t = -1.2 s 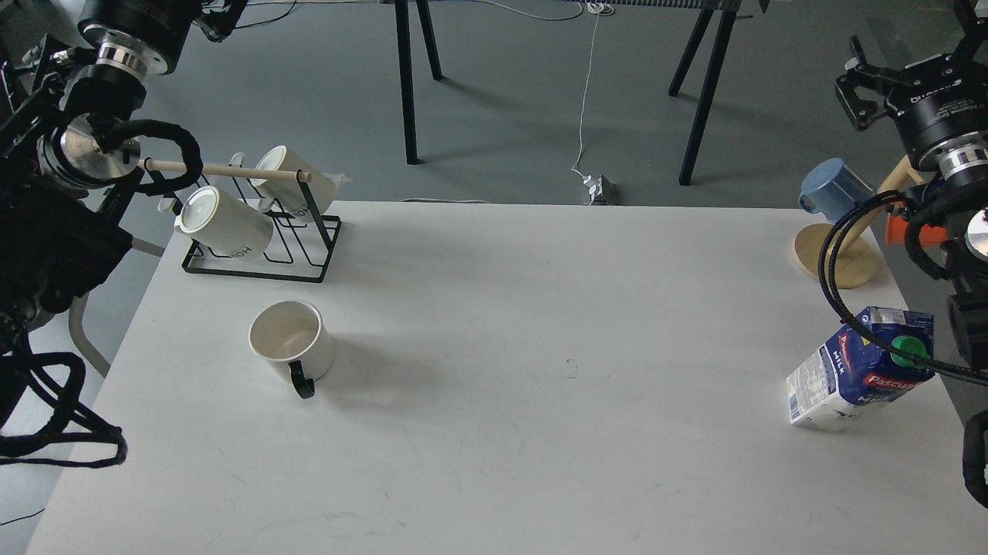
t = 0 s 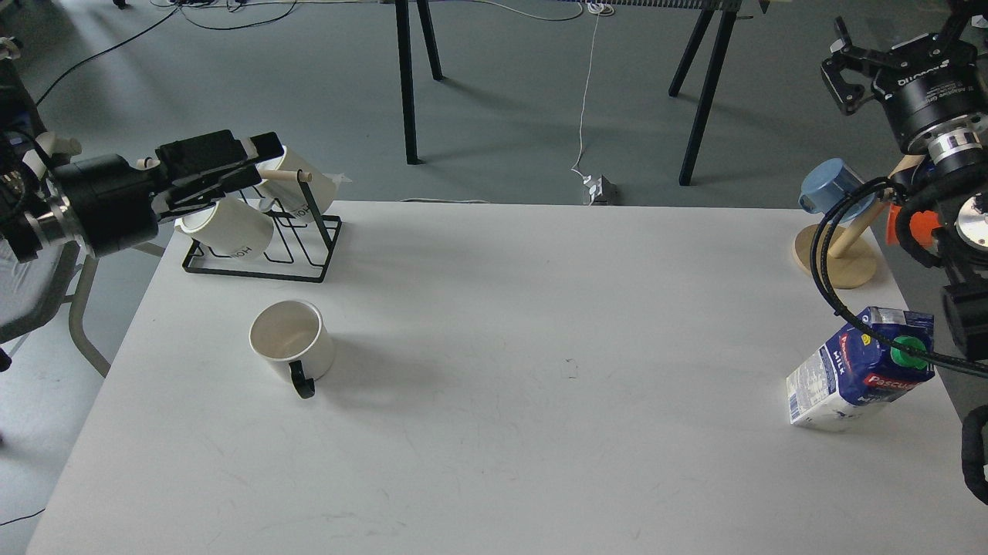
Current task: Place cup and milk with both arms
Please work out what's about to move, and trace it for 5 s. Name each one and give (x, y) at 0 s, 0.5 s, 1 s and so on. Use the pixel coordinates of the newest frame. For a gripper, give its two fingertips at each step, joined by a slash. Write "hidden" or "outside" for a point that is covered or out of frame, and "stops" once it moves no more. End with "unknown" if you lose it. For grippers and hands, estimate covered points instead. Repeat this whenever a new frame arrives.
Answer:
white cup with black handle: (292, 344) (292, 344) (292, 344) (310, 346) (416, 336) (526, 358) (581, 421) (574, 429) (567, 437) stops
robot's left gripper: (275, 151)/(251, 176) (264, 268)/(225, 244) (272, 318)/(248, 302) (285, 319)/(283, 317) (383, 277)/(381, 275) (535, 300)/(533, 297) (562, 394)/(549, 379) (566, 385)/(545, 361) (551, 262)/(514, 241) outside/(387, 64) outside/(271, 16)
robot's right gripper: outside/(841, 18) outside/(840, 20) outside/(840, 22) outside/(848, 23) outside/(859, 29) outside/(873, 17) outside outside outside outside/(973, 7) outside

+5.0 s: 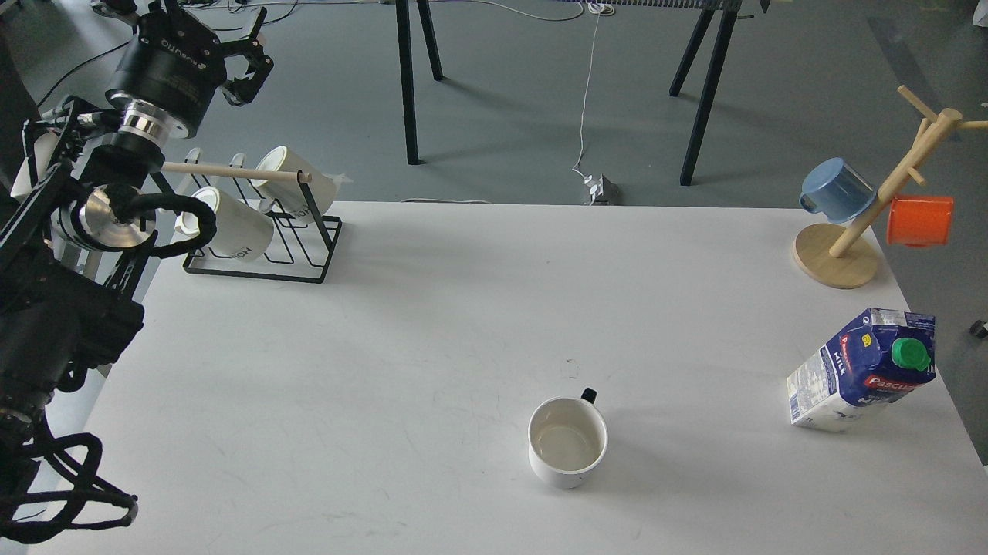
blue and white milk carton: (858, 370) (858, 370) (858, 370) (858, 370) (828, 371) (795, 371) (726, 380) (645, 393) stops
robot's left gripper: outside/(270, 15) outside/(252, 11) outside/(245, 15) outside/(241, 18) outside/(242, 24) outside/(242, 26) outside/(238, 27) outside/(234, 37) outside/(235, 37) outside/(224, 34) outside/(212, 28)
robot's right gripper: outside outside (945, 423)/(863, 437) (921, 393)/(842, 404) (916, 367)/(844, 377) (885, 351)/(841, 357) (742, 374)/(702, 386) (662, 382)/(622, 399) (664, 387)/(599, 416) (670, 408)/(606, 437) (777, 432)/(708, 461)

